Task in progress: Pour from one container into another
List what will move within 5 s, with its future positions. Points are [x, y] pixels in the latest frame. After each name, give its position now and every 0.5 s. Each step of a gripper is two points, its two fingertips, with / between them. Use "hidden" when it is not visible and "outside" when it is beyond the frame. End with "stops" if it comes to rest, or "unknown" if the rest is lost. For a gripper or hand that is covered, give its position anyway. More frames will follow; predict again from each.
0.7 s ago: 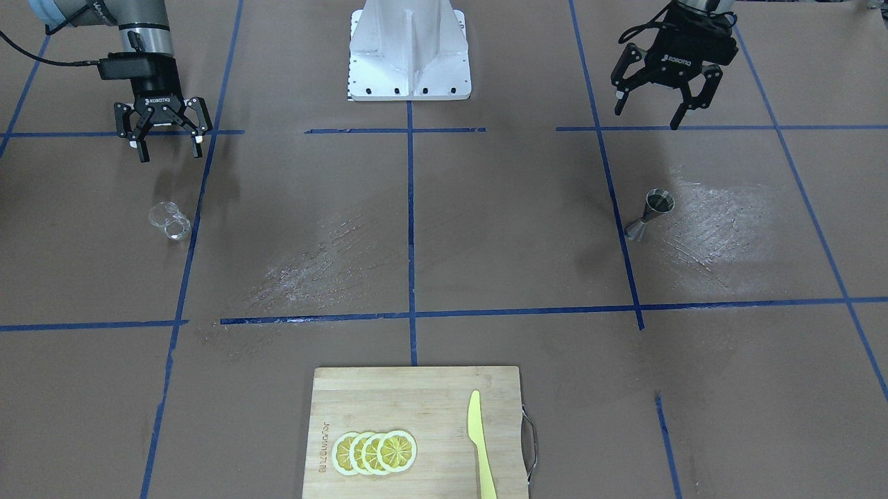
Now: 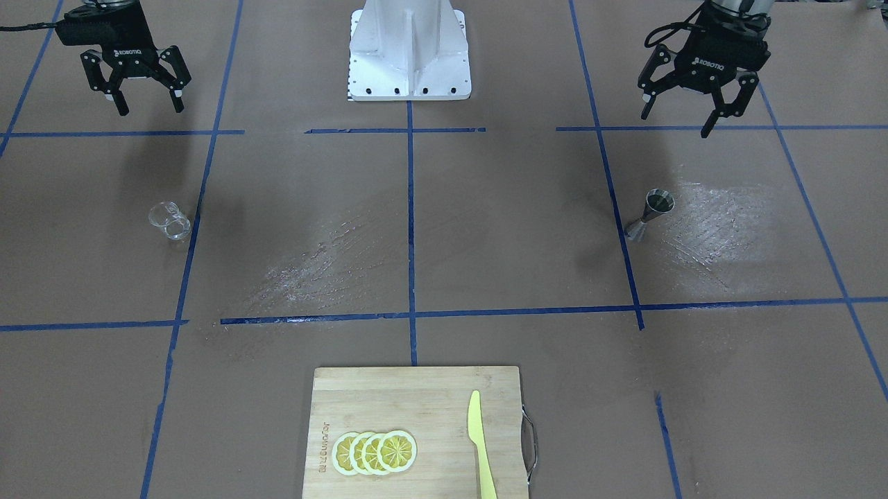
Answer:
robot's left gripper: [700, 136]/[645, 119] [732, 159]/[674, 140] [810, 200]/[747, 178] outside/[865, 207] outside outside outside outside stops
robot's right gripper: [180, 113]/[129, 115] [139, 112]/[82, 115] [60, 109]/outside outside outside outside outside outside outside outside outside

